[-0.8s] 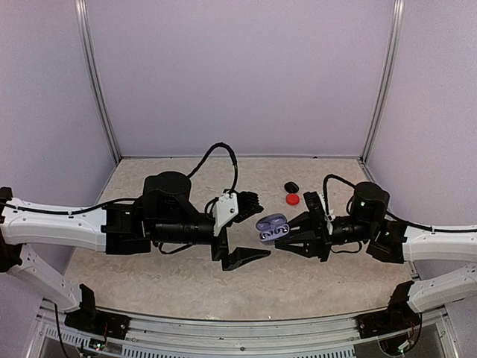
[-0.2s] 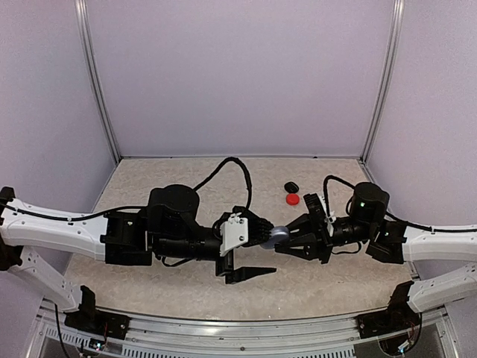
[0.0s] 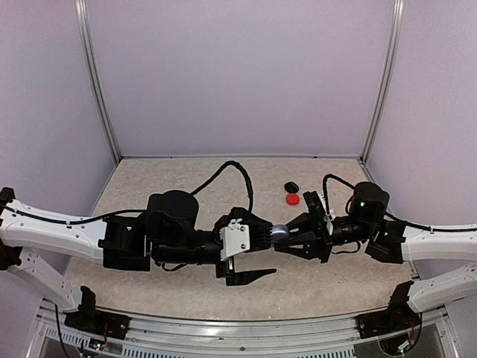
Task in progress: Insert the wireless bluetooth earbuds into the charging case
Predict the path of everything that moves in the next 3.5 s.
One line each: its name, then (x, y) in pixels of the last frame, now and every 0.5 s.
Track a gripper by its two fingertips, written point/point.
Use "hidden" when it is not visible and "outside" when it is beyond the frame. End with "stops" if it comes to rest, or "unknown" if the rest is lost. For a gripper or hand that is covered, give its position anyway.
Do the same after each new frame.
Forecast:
purple earbud charging case: (276, 235) (272, 209) (267, 192) (270, 194) hidden hidden (277, 197) (277, 197)
robot's left gripper: (271, 227)/(274, 272) (230, 180)/(257, 216) (207, 167)/(241, 187) (197, 171)/(231, 189) (191, 172)/(224, 184) (181, 165)/(212, 167) (160, 198)/(186, 195) (164, 214)/(190, 211)
robot's right gripper: (276, 245)/(274, 235) (278, 204)/(281, 199) (266, 196)/(271, 195) (267, 198)/(272, 197) (269, 196)/(283, 194) (276, 166)/(297, 161) (304, 195)/(326, 189) (309, 211)/(331, 206)

